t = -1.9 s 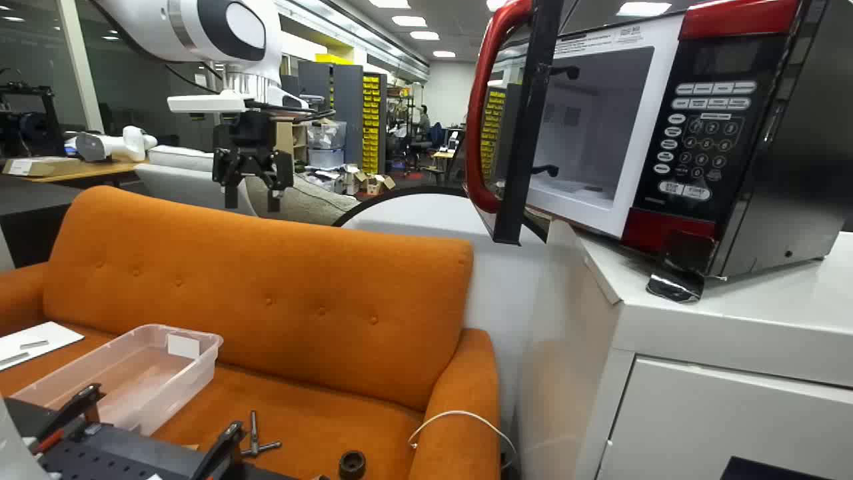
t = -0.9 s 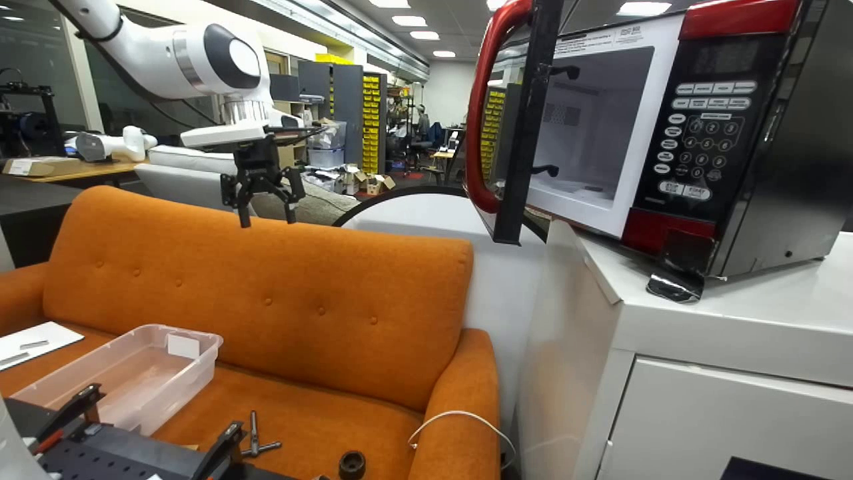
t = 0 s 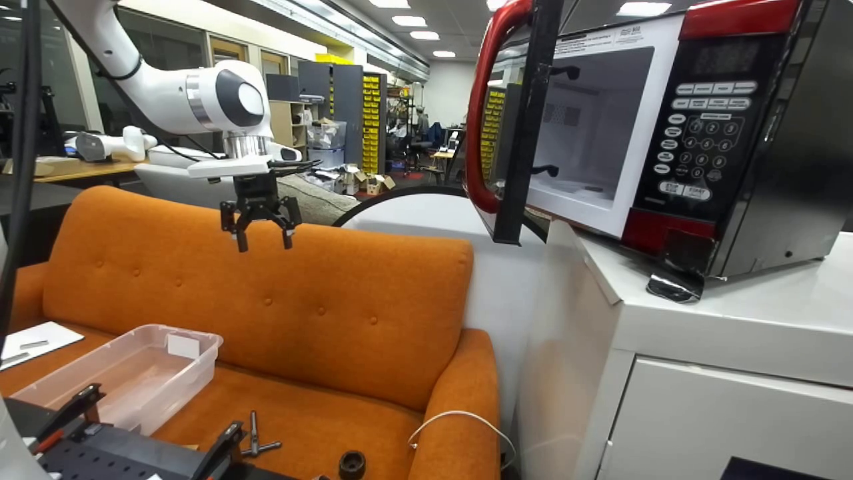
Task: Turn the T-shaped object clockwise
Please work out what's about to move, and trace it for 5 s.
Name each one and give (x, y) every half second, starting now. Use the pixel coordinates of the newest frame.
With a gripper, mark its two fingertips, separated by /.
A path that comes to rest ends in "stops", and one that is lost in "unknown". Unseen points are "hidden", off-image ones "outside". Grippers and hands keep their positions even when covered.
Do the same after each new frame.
gripper: (288, 247)/(247, 251) (283, 255)/(243, 258) (267, 310)/(225, 312) (260, 326)/(218, 328) (254, 333)/(212, 335) (235, 380)/(192, 380) (235, 398)/(193, 397) (236, 398)/(193, 397) (255, 405)/(216, 404) (261, 420)/(223, 418) (261, 431)/(223, 431)

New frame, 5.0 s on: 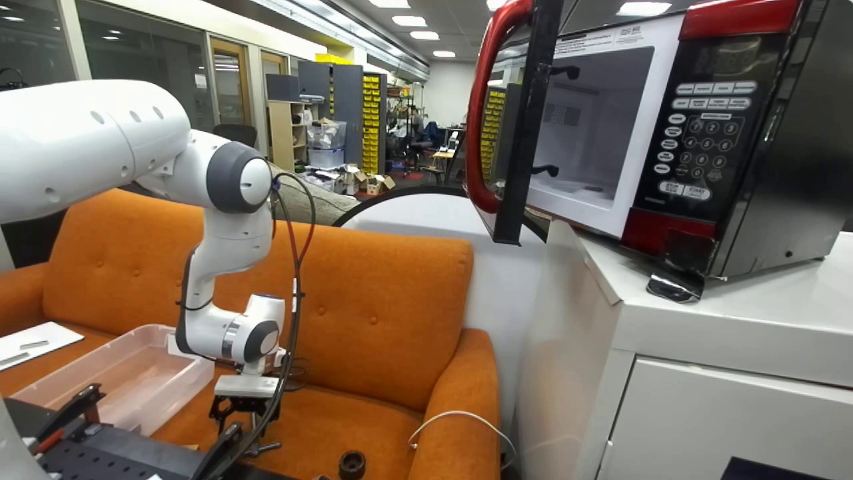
T-shaped metal tool: (256, 440) (256, 440) (256, 440) (255, 439) (253, 439) (260, 405) (259, 408) (256, 412) (256, 414) (270, 420) (272, 427)
gripper: (261, 431)/(223, 431) (264, 435)/(226, 436) (265, 440)/(234, 441) (264, 440)/(251, 441) (260, 435)/(252, 435) (271, 399)/(264, 398) (270, 406)/(265, 402) (263, 414)/(259, 411) (268, 413)/(263, 409) (284, 424)/(283, 418) (282, 428)/(281, 422)

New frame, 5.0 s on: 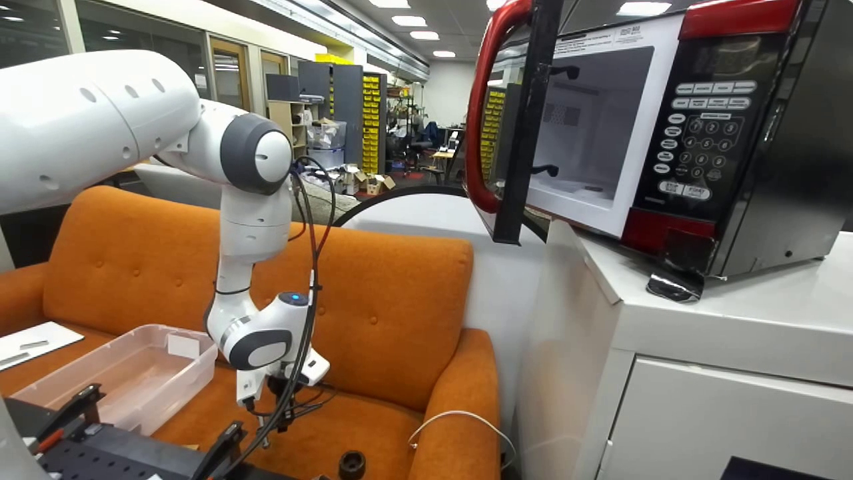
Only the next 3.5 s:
T-shaped metal tool: (272, 427) (284, 429) (293, 443) (299, 452) stops
gripper: (282, 428)/(281, 422) (288, 432)/(288, 426) (303, 447)/(305, 440) (299, 452)/(303, 445) (299, 456)/(302, 448) (290, 458)/(299, 433) (282, 435)/(292, 401) (255, 417)/(259, 382)

